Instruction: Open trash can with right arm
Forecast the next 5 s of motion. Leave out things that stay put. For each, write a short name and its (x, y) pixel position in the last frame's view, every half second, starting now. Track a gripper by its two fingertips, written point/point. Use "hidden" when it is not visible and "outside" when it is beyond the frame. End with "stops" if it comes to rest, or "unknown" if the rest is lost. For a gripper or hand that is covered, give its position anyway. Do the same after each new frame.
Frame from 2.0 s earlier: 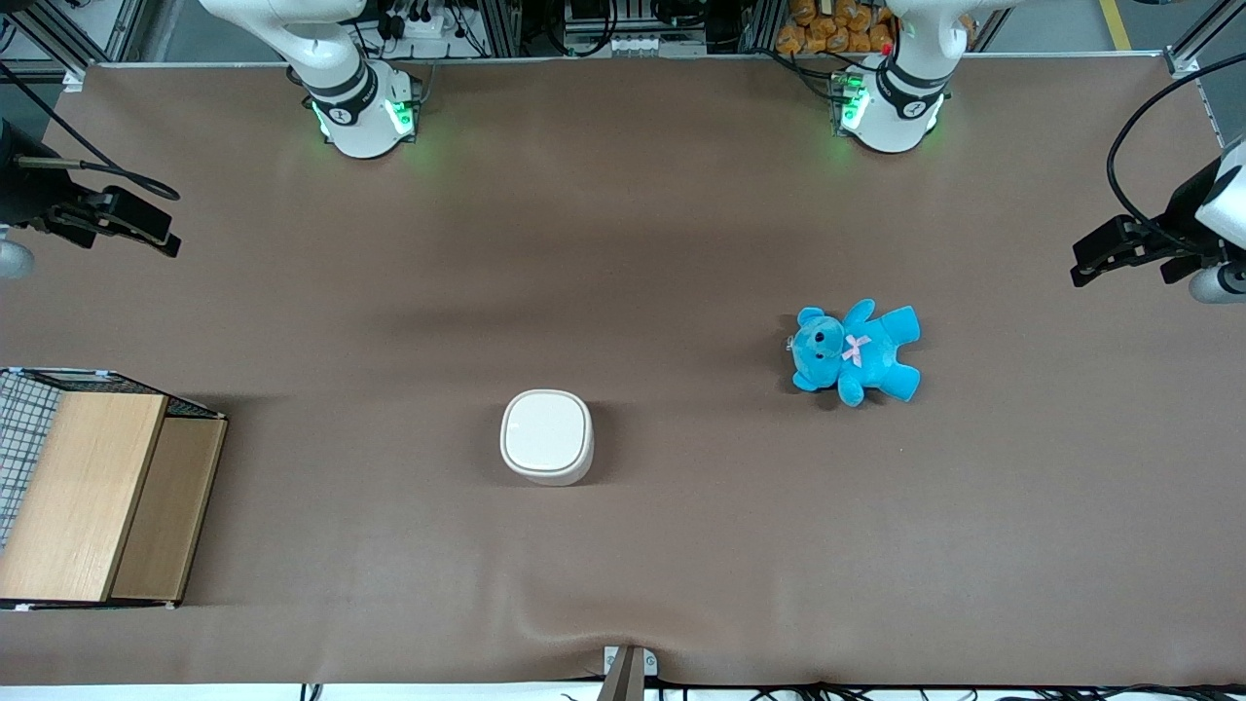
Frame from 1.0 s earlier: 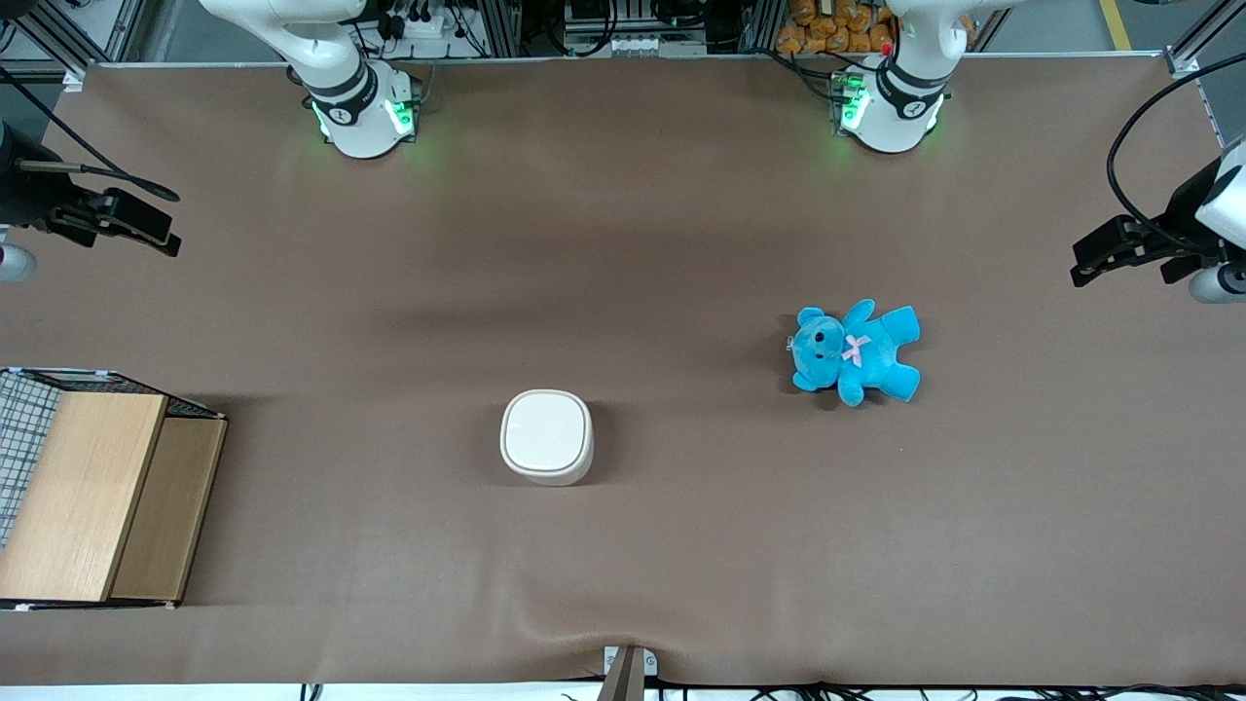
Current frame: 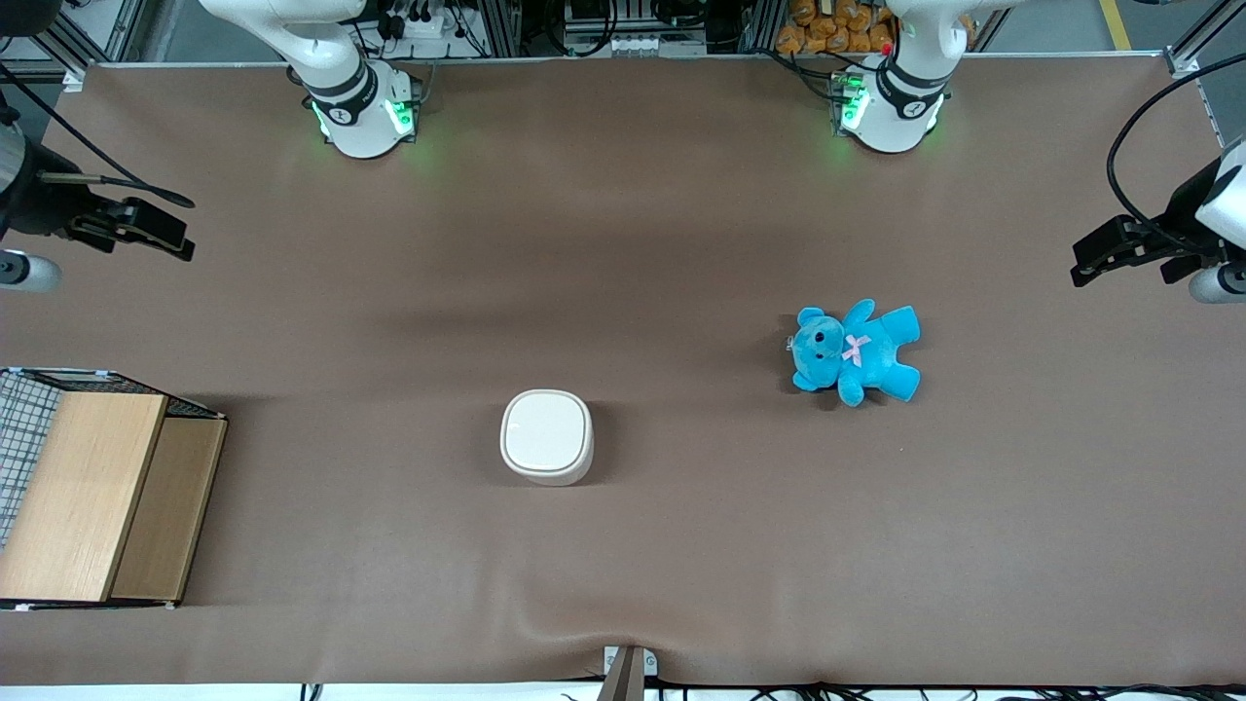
gripper: (120, 247)/(191, 254) (199, 273)/(219, 276) (271, 312)/(272, 312) (367, 373)/(368, 373) (445, 415)/(446, 415) (489, 438)/(489, 438) (505, 444)/(506, 444) (509, 444)/(509, 444) (513, 441)/(514, 441) (516, 442)/(517, 442) (507, 428)/(507, 428)

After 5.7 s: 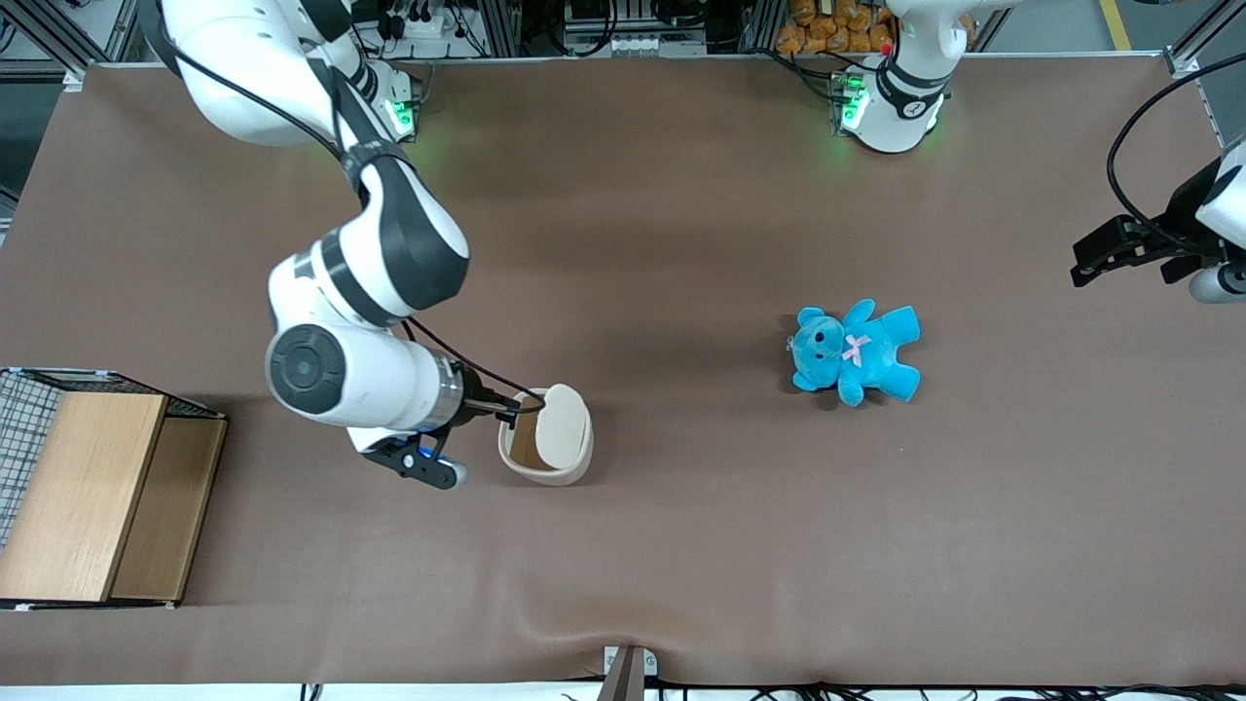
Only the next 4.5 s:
gripper: (502, 402)/(503, 402) (439, 394)/(463, 405) (329, 368)/(392, 388) (222, 334)/(293, 347) (161, 308)/(238, 312) (125, 290)/(203, 289) (89, 262)/(167, 260) (74, 262)/(153, 262) stops

